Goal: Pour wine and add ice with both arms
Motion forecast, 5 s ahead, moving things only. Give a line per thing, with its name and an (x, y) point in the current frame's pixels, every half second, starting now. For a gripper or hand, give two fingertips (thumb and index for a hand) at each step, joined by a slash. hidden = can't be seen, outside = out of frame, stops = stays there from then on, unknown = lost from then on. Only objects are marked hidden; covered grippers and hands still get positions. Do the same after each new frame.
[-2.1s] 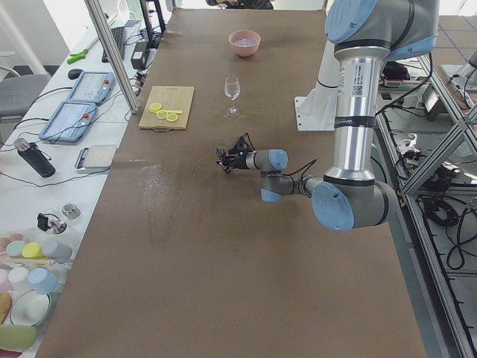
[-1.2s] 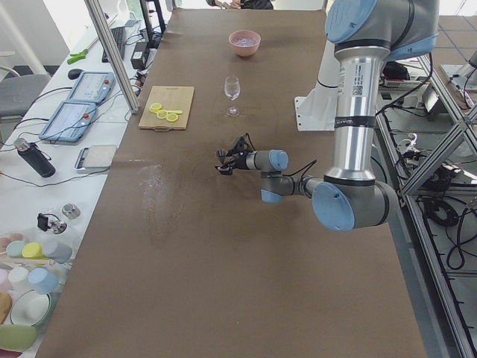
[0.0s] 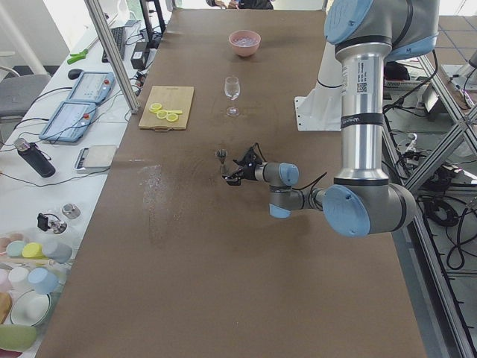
robot's left gripper: (223, 176)/(233, 161) (229, 177)/(239, 162) (222, 181)/(235, 167) (204, 197)/(219, 181) (191, 214)/(206, 198) (179, 235)/(197, 221) (166, 263)/(187, 252) (178, 284)/(196, 266) (200, 278)/(210, 253) (196, 265)/(203, 239) (197, 264)/(204, 238)

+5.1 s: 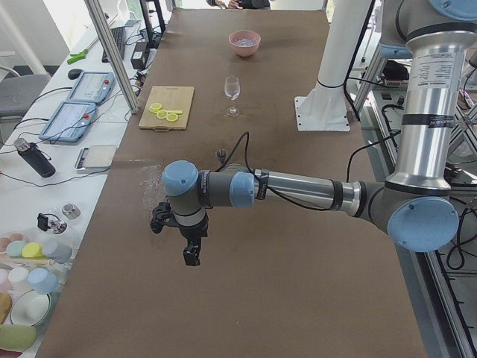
clear ice cube: (243, 42) (243, 42) (243, 42) (243, 42) (243, 42) (243, 42) (241, 40) (239, 38) (237, 36) (235, 43) (233, 53)
robot's right gripper: (241, 8)/(240, 3) (241, 13)/(239, 8) (241, 25)/(241, 19) (244, 35)/(246, 28) (244, 40)/(245, 35) (243, 43)/(244, 38) (244, 44)/(244, 40) (244, 43)/(245, 41) (239, 37)/(239, 36) (231, 40)/(231, 39) (231, 53)/(231, 52)

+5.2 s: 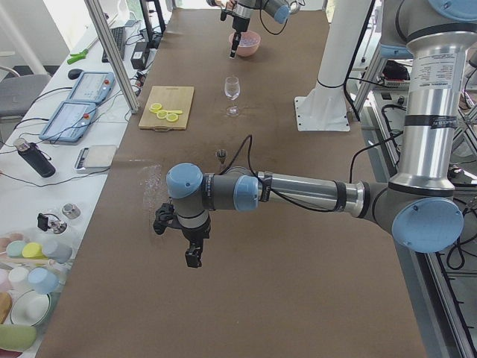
clear ice cube: (232, 57) (231, 64) (231, 71) (233, 76) (234, 77) (233, 77) (232, 77) (232, 79) (232, 87) (233, 95) (233, 95)
robot's left gripper: (198, 265)/(206, 239) (199, 265)/(207, 239) (199, 265)/(207, 240) (199, 266)/(207, 240) (200, 266)/(207, 240) (200, 266)/(207, 240) (200, 266)/(207, 240) (200, 266)/(207, 240) (200, 266)/(208, 241) (207, 260)/(213, 233) (212, 259)/(218, 233)
robot's right gripper: (232, 58)/(232, 56) (234, 63)/(235, 61) (231, 71)/(231, 69) (234, 77)/(234, 74) (234, 78)/(235, 75) (233, 77)/(234, 75) (231, 78)/(233, 73) (231, 79)/(233, 71) (231, 78)/(234, 69) (223, 67)/(226, 59) (215, 49)/(217, 40)

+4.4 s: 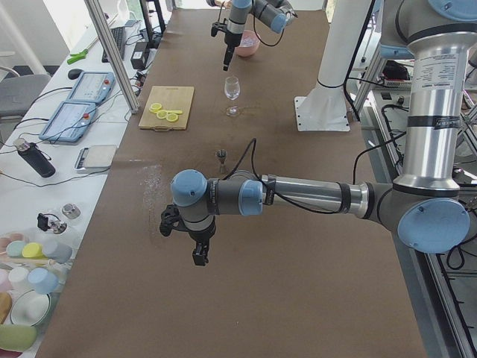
hand on the right: (230, 4)/(227, 7) (230, 4)/(227, 7) (230, 4)/(227, 7) (230, 4)/(227, 7) (230, 4)/(227, 7) (230, 4)/(227, 7) (231, 4)/(228, 8) (235, 5)/(234, 8) (263, 7)/(266, 10) stops
robot's right gripper: (225, 71)/(228, 62) (216, 54)/(218, 45) (217, 34)/(216, 25) (230, 21)/(227, 13) (245, 17)/(243, 9) (251, 15)/(250, 7) (249, 14)/(248, 6) (240, 11)/(240, 3) (236, 12)/(236, 4) stops

